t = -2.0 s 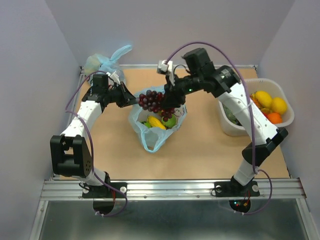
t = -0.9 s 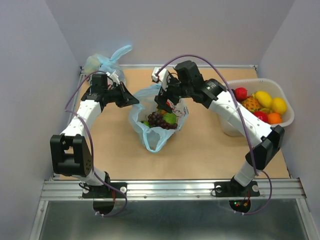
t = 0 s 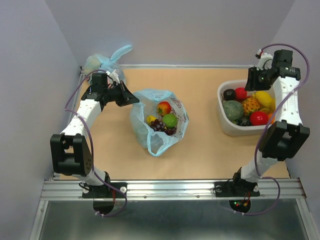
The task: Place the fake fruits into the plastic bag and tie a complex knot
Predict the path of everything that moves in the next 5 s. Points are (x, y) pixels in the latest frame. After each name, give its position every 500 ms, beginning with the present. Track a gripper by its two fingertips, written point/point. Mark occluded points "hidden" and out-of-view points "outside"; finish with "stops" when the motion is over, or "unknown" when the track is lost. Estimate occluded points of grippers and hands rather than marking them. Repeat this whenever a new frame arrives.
orange pineapple with green leaves: (253, 106) (253, 106) (252, 106) (252, 106) (252, 105) (254, 99) (258, 94) (222, 97) (187, 94) (161, 120) (156, 108)
glossy red tomato: (259, 119) (259, 119) (259, 119) (259, 119) (258, 119) (250, 117) (235, 116) (234, 116) (234, 116) hidden hidden
red apple: (241, 94) (241, 94) (241, 94) (241, 94) (240, 93) (241, 89) (248, 93) (245, 98) (243, 100) stops
robot's right gripper: (244, 89)/(252, 88) (244, 99)/(258, 98) (247, 104)/(260, 101) (245, 110)/(259, 105) (245, 109)/(257, 104) (250, 94)/(262, 89) (253, 91)/(267, 85) (227, 77)/(237, 70) (191, 95)/(195, 80) (162, 123)/(161, 105) (159, 110)/(160, 92)

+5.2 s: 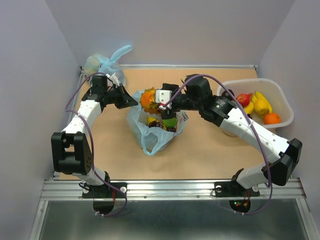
light blue printed plastic bag: (157, 121) (155, 121) (154, 121) (155, 121) (155, 121) (154, 118) (154, 114) (158, 112) (160, 113) (162, 114) (162, 115)
orange pineapple with green leaves: (154, 102) (156, 113) (157, 122) (157, 122) (157, 122) (154, 120) (152, 116) (154, 109) (158, 107) (161, 108) (163, 110)
round green fruit: (170, 121) hidden hidden hidden hidden hidden (166, 115) hidden (147, 111) (151, 113) hidden
robot's left gripper: (137, 103)/(137, 103) (137, 103)/(137, 103) (137, 102)/(137, 102) (137, 102)/(137, 102) (137, 101)/(137, 101) (137, 101)/(137, 101) (135, 87)/(135, 87) (131, 79)/(139, 79) (115, 105)/(126, 109) (154, 92)/(159, 108) (173, 99)/(174, 116)
robot's right gripper: (157, 109)/(157, 92) (163, 127)/(161, 111) (160, 122)/(157, 103) (162, 103)/(162, 88) (160, 110)/(155, 96) (155, 101)/(155, 101) (165, 77)/(165, 77) (169, 100)/(169, 100) (179, 99)/(179, 99) (181, 104)/(181, 104) (180, 103)/(180, 103)

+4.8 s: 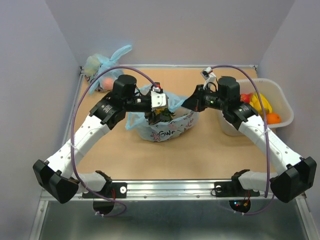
light blue printed plastic bag: (162, 114) (163, 115) (165, 118) (165, 121) (166, 123) (166, 123) (167, 122) (167, 122) (168, 121) (169, 121) (168, 119)
orange pineapple with green leaves: (162, 109) (164, 111) (165, 113) (166, 114) (165, 113) (165, 113) (166, 114) (167, 114) (167, 114) (168, 114) (170, 112)
robot's left gripper: (168, 98)/(170, 117) (172, 104)/(173, 107) (175, 95)/(175, 95) (178, 98)/(178, 98) (180, 98)/(180, 98) (157, 80)/(161, 89) (117, 100)/(124, 109) (121, 113)/(125, 128) (131, 112)/(133, 127) (138, 108)/(139, 123) (134, 101)/(134, 101)
robot's right gripper: (181, 104)/(181, 104) (181, 103)/(181, 103) (180, 110)/(188, 96) (175, 109)/(177, 88) (168, 108)/(167, 97) (165, 101)/(165, 101) (170, 103)/(170, 103) (171, 105)/(171, 105) (172, 107)/(172, 107) (172, 108)/(172, 108) (176, 102)/(176, 102)

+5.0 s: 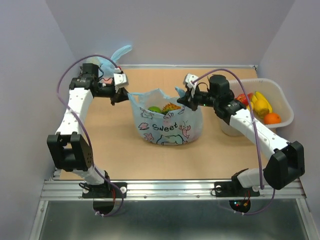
light blue printed plastic bag: (167, 119) (161, 106) (164, 123) stops
orange pineapple with green leaves: (170, 112) (155, 92) hidden hidden hidden hidden hidden hidden hidden (164, 118) hidden
round green fruit: (154, 112) (137, 89) hidden hidden hidden hidden hidden hidden hidden hidden hidden
robot's left gripper: (133, 98)/(133, 98) (125, 86)/(125, 86) (126, 104)/(126, 104) (130, 140)/(130, 140) (127, 141)/(127, 141) (127, 140)/(127, 140) (128, 139)/(128, 139) (129, 123)/(129, 123) (150, 118)/(150, 118) (160, 101)/(160, 101) (138, 96)/(138, 96)
robot's right gripper: (177, 100)/(177, 100) (188, 81)/(188, 81) (190, 99)/(190, 99) (187, 111)/(187, 111) (186, 115)/(186, 115) (187, 116)/(187, 116) (188, 117)/(188, 117) (189, 101)/(189, 101) (170, 108)/(170, 108) (166, 110)/(166, 110) (178, 107)/(178, 107)

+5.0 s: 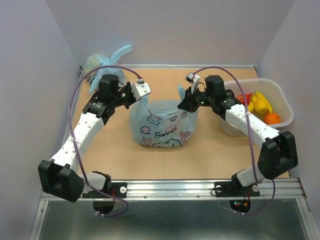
robot's left gripper: (140, 95)/(140, 95) (130, 109)/(130, 109) (129, 102)/(136, 103) (116, 100)/(126, 98) (131, 102)/(140, 94) (139, 104)/(147, 96) (149, 97)/(149, 97) (159, 113)/(159, 113) (153, 124)/(153, 124) (151, 130)/(151, 130) (161, 118)/(161, 118)
robot's right gripper: (177, 107)/(177, 107) (184, 116)/(184, 116) (182, 124)/(182, 124) (181, 125)/(181, 125) (181, 126)/(181, 126) (180, 124)/(180, 124) (172, 112)/(172, 112) (167, 116)/(167, 116) (176, 100)/(176, 100) (174, 105)/(174, 105) (167, 107)/(167, 107)

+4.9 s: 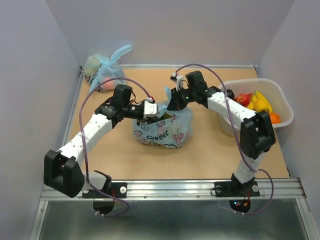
robot's left gripper: (159, 119)/(159, 119) (164, 118)/(164, 118) (163, 119)/(163, 119) (163, 119)/(163, 119) (167, 114)/(167, 114) (169, 115)/(169, 115) (167, 111)/(168, 117) (163, 107)/(164, 115) (168, 110)/(168, 110) (173, 111)/(173, 111) (170, 106)/(171, 112)
robot's right gripper: (167, 109)/(167, 109) (166, 113)/(172, 104) (183, 116)/(187, 101) (175, 112)/(175, 112) (173, 114)/(173, 109) (171, 114)/(171, 107) (170, 111)/(170, 111) (170, 111)/(170, 111) (169, 112)/(169, 110) stops

